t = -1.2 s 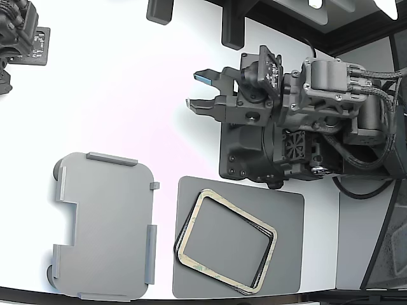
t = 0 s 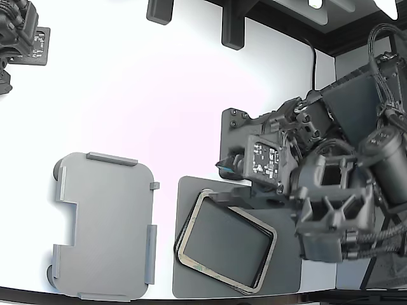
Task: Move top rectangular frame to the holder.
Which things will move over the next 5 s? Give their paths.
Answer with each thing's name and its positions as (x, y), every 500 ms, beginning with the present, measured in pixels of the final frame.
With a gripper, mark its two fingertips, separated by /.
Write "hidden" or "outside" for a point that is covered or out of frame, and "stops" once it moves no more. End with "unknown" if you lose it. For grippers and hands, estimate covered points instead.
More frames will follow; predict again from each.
beige rectangular frame: (227, 242) (227, 242) (227, 242) (227, 242) (227, 242) (227, 242) (227, 242) (225, 245) (222, 251) (203, 253) (141, 241)
right gripper: (216, 165)/(209, 197) (222, 179)/(212, 206) (223, 188)/(214, 210) (223, 195)/(216, 212) (222, 198)/(216, 209) (221, 200)/(216, 209) (221, 200)/(217, 208) (221, 201)/(217, 208) (219, 202)/(215, 209) (207, 201)/(203, 208) (165, 195)/(162, 203)

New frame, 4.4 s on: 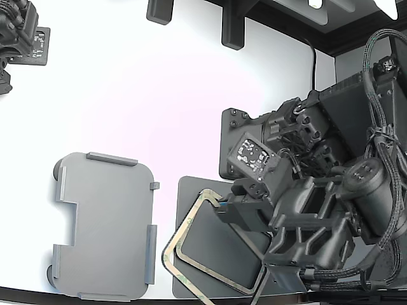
beige rectangular frame: (219, 256) (157, 244) (107, 234) (107, 231) (108, 230) (109, 229) (108, 228) stops
right gripper: (218, 202)/(214, 210) (176, 197)/(173, 204) (143, 192)/(140, 200) (144, 191)/(141, 198) (144, 191)/(141, 198) (145, 191)/(142, 198) (144, 190)/(141, 197) (149, 182)/(139, 193) (172, 128)/(154, 149) (191, 72)/(182, 100) (193, 81)/(186, 111)

